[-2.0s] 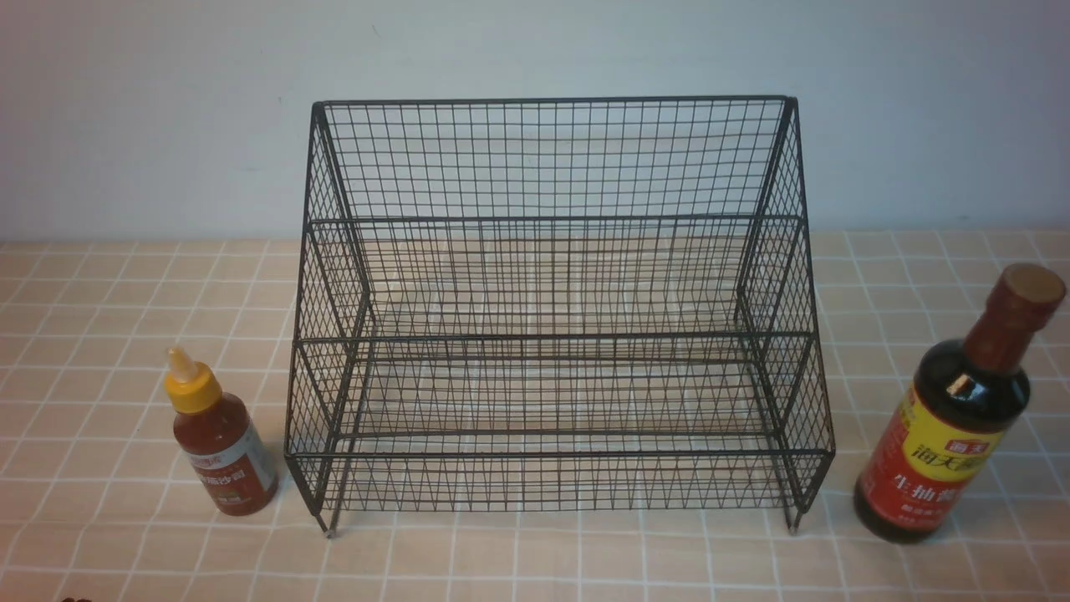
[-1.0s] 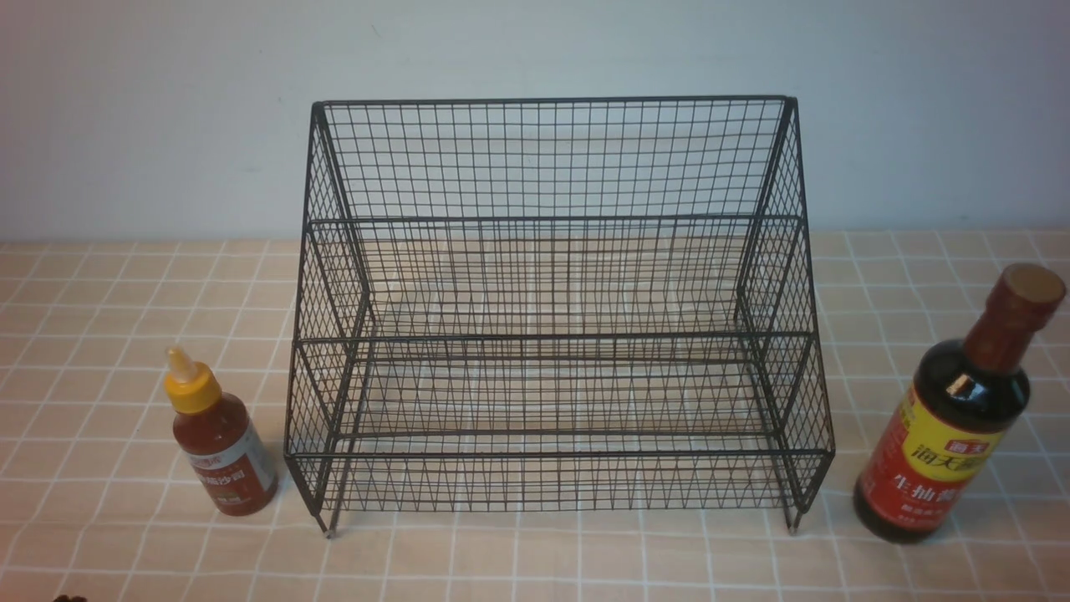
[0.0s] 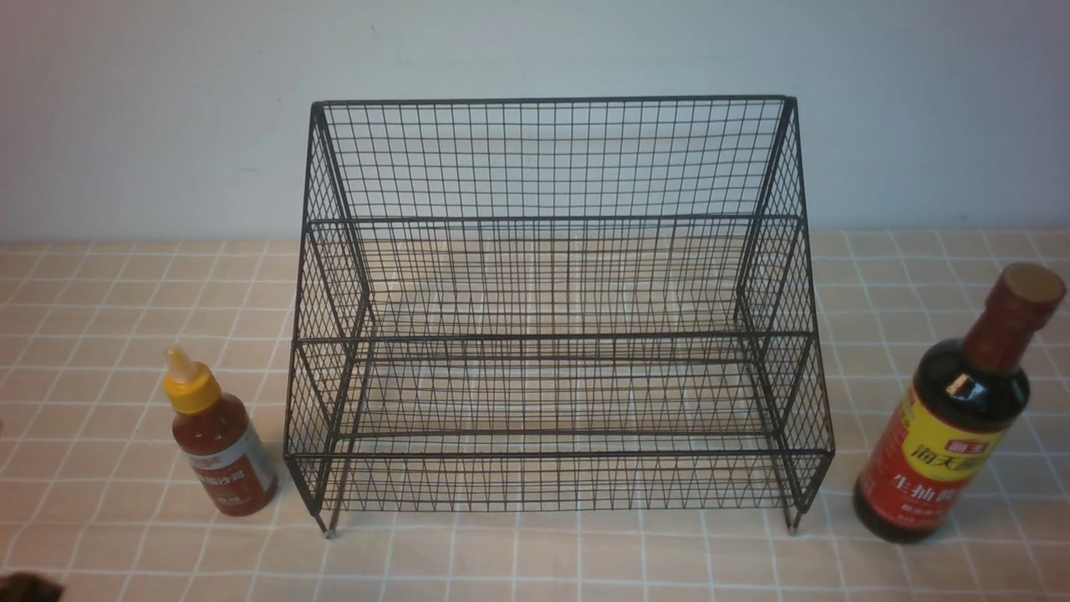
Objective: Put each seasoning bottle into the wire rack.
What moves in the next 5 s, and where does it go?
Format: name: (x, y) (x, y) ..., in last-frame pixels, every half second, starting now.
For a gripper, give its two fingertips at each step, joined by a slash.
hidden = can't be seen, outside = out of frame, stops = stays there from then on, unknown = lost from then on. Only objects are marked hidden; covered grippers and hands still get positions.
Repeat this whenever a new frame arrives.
red sauce bottle with yellow cap: (219, 440) (219, 440) (211, 432) (120, 343) (207, 346) (374, 338) (386, 396) (392, 407) stops
left gripper: (0, 428)/(50, 585) (180, 344)/(201, 452) (201, 357)/(233, 421) (95, 239)/(117, 323) (164, 212)/(159, 304) (374, 239)/(381, 313) (401, 303)/(410, 363) (276, 335)/(253, 424) (113, 360)/(49, 489) outside outside

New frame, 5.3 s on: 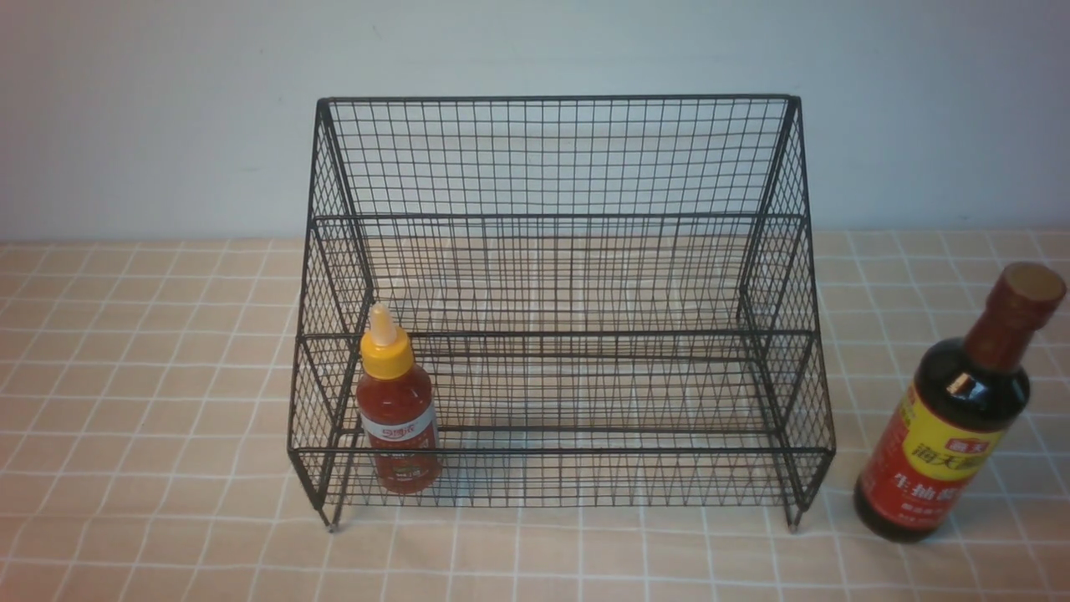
dark soy sauce bottle: (953, 413) (953, 413) (953, 413) (953, 413) (953, 413) (953, 413) (953, 413) (981, 393) (1024, 250) (835, 130) (697, 192)
right gripper: outside outside outside outside outside (1065, 326)/(1042, 227) (988, 354)/(966, 278) (991, 348)/(969, 277) outside (840, 10)/(843, 3) (649, 90)/(650, 45)

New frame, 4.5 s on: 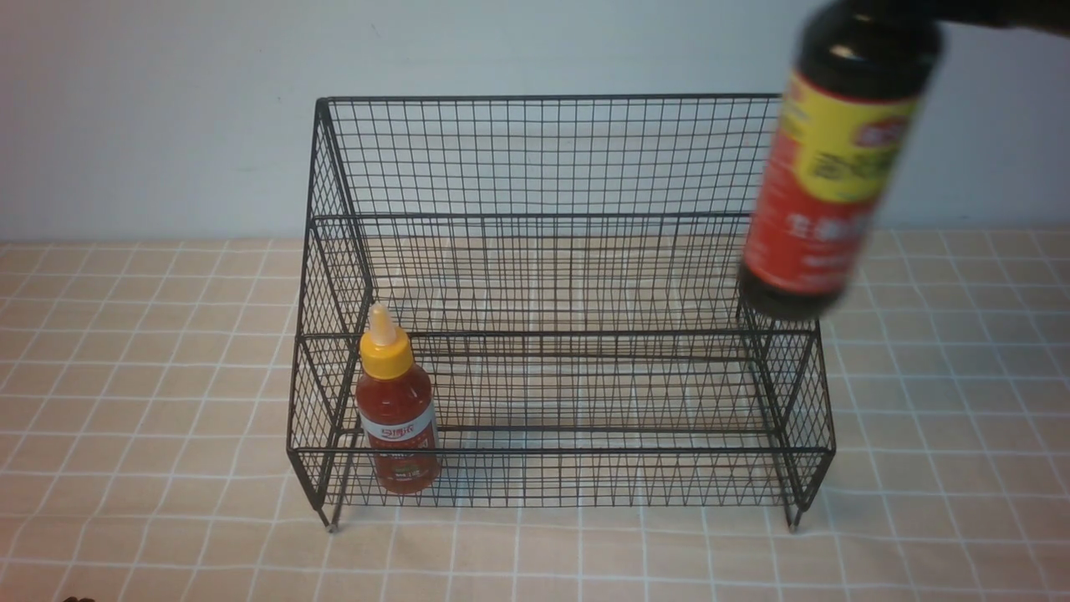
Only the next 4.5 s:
dark soy sauce bottle: (844, 125) (706, 188) (706, 261) (710, 294) stops
right gripper: (853, 5)/(856, 0) (661, 85)/(663, 42) (661, 174)/(677, 127) (692, 167)/(725, 110) outside outside outside outside outside outside

